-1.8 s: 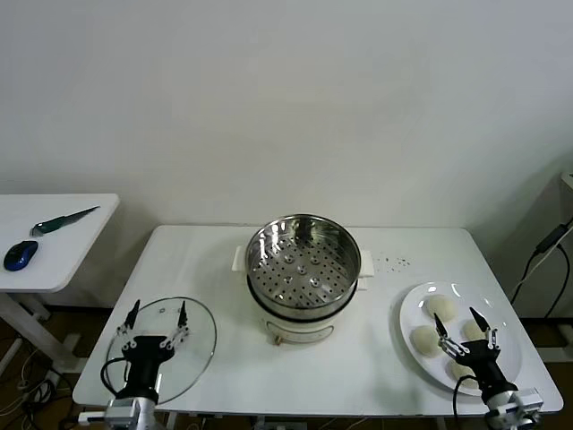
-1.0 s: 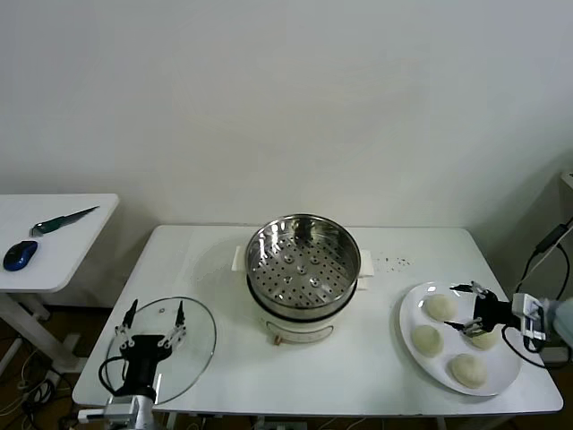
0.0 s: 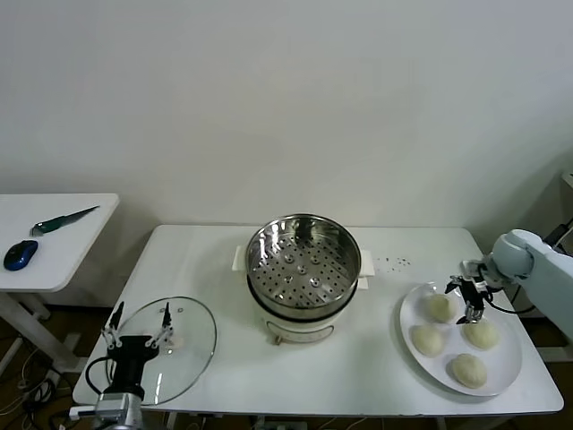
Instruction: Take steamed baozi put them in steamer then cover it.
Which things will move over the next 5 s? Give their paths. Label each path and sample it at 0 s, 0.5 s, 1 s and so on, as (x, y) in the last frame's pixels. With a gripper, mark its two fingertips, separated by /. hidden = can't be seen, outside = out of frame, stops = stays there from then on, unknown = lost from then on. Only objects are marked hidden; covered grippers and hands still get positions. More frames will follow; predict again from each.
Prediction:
white baozi: (441, 307) (438, 296) (435, 285) (432, 273) (379, 214) (319, 220) (312, 229) (305, 238) (300, 245) stops
robot's left gripper: (123, 301)/(167, 301) (121, 302)/(165, 303) (120, 303)/(164, 304) (119, 303)/(163, 304) (126, 305)/(170, 306) (122, 303)/(166, 304) (121, 306)/(164, 307) (120, 309)/(164, 309) (119, 311)/(163, 311) (115, 315)/(160, 316) (111, 323)/(157, 323)
robot's right gripper: (445, 294)/(455, 325) (439, 295)/(449, 324) (439, 294)/(448, 319) (415, 244)/(430, 268) (350, 206)/(376, 222) (299, 226)/(327, 229) (291, 246)/(318, 246) (290, 240)/(321, 241) (343, 210)/(370, 233) (423, 273)/(438, 307) (434, 317)/(445, 352)

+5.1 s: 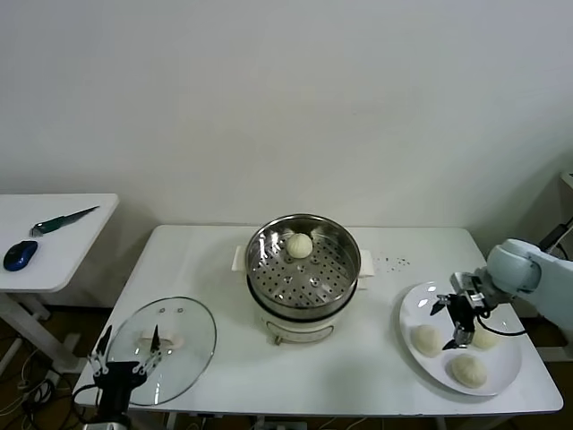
white baozi: (427, 340) (427, 340) (425, 338) (426, 310) (375, 237) (307, 224) (280, 253) (276, 265) (275, 271) stops
robot's left gripper: (111, 325)/(156, 325) (110, 327)/(155, 326) (110, 327)/(155, 326) (113, 325)/(158, 325) (126, 318)/(170, 320) (131, 319)/(175, 321) (133, 316)/(176, 319) (133, 317)/(176, 319) (132, 318)/(175, 320) (126, 320)/(169, 321) (119, 326)/(164, 326)
robot's right gripper: (434, 320)/(445, 355) (426, 324)/(436, 358) (425, 326)/(433, 354) (418, 283)/(426, 309) (363, 213)/(369, 239) (292, 217)/(299, 242) (276, 250)/(283, 275) (272, 258)/(281, 287) (316, 233)/(328, 263) (407, 266)/(422, 301) (452, 331)/(470, 369)

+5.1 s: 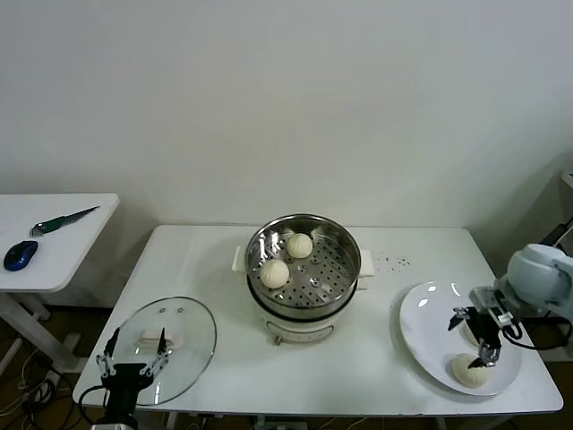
white baozi: (468, 370) (468, 370) (468, 370) (454, 334) (435, 289) (397, 261) (329, 257) (320, 272) (312, 287) (307, 295) (307, 295)
robot's left gripper: (119, 327)/(163, 327) (117, 332)/(162, 331) (117, 330)/(161, 330) (118, 332)/(162, 331) (120, 333)/(164, 333) (124, 331)/(167, 331) (127, 327)/(170, 328) (129, 327)/(172, 328) (128, 327)/(171, 328) (129, 326)/(172, 327) (134, 322)/(176, 324)
robot's right gripper: (457, 338)/(476, 376) (469, 351)/(489, 389) (465, 355)/(483, 388) (464, 352)/(481, 383) (438, 291)/(459, 317) (370, 231)/(400, 245) (307, 262)/(338, 263) (291, 294)/(321, 290) (292, 295)/(327, 290) (309, 248)/(344, 256) (402, 246)/(424, 276)

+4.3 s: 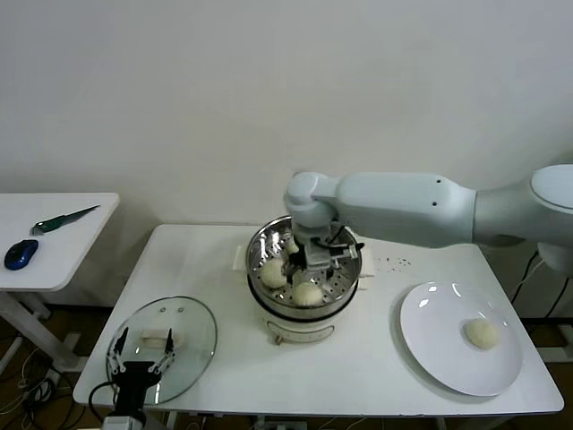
white baozi: (481, 333) (481, 333) (481, 333) (481, 333) (481, 333) (481, 329) (459, 293) (397, 232) (340, 226) (327, 252) (327, 263)
robot's left gripper: (128, 326)/(170, 328) (132, 322)/(174, 324) (132, 322)/(174, 324) (129, 325)/(172, 327) (129, 327)/(172, 328) (131, 328)/(173, 329) (134, 325)/(176, 327) (144, 324)/(185, 328) stops
robot's right gripper: (296, 273)/(332, 273) (363, 233)/(391, 257) (438, 280)/(455, 313) (475, 311)/(489, 345) (482, 319)/(494, 353) (484, 324)/(493, 350) (461, 280)/(466, 304) (385, 207)/(389, 230) (337, 220)/(342, 243) (329, 249)/(335, 272) (327, 247)/(335, 276)

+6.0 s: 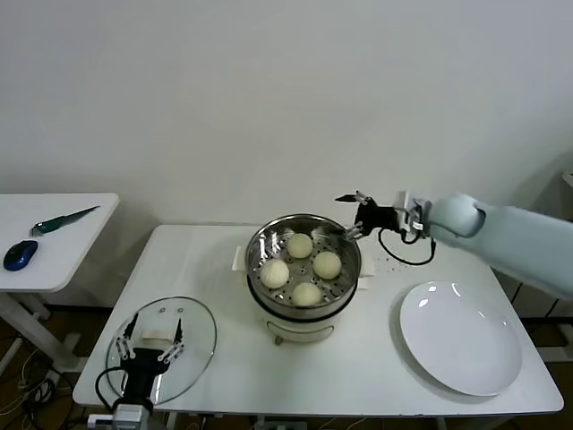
glass lid with white handle: (162, 350) (162, 350) (162, 350) (162, 350) (162, 350) (162, 350) (162, 350) (157, 343) (146, 314) (170, 279) (243, 246)
robot's left gripper: (138, 312)/(180, 317) (133, 306)/(174, 316) (142, 309)/(163, 332) (150, 317)/(157, 341) (156, 317)/(160, 340) (155, 308)/(160, 330) (159, 304)/(165, 321) (160, 310)/(162, 314) (143, 287)/(144, 289) (168, 229)/(169, 231) (248, 207)/(249, 210)
robot's right gripper: (342, 199)/(329, 229) (386, 196)/(359, 214) (447, 226)/(415, 234) (463, 249)/(430, 255) (466, 255)/(433, 262) (464, 260)/(431, 267) (464, 264)/(431, 272) (463, 263)/(429, 271) (463, 260)/(430, 269) (460, 259)/(427, 267) (465, 260)/(432, 268)

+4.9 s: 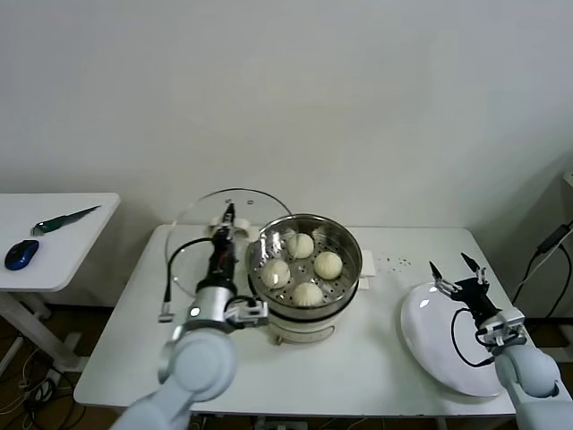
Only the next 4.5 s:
glass lid with white handle: (230, 245) (295, 247) (303, 254) (301, 259) stops
robot's left gripper: (233, 205)/(234, 208) (294, 209)/(294, 212) (304, 217)/(304, 220) (299, 221)/(299, 224) (302, 221)/(302, 224) (304, 223)/(304, 226) (305, 225)/(305, 228) (312, 218)/(314, 237) (282, 225)/(288, 253) (208, 236)/(229, 261)
robot's right gripper: (463, 259)/(431, 267) (469, 264)/(436, 272) (469, 267)/(436, 274) (472, 267)/(439, 275) (473, 269)/(440, 277) (474, 271)/(441, 279) (476, 271)/(443, 279) (478, 273)/(445, 280) (477, 270)/(444, 278) (473, 269)/(440, 277)

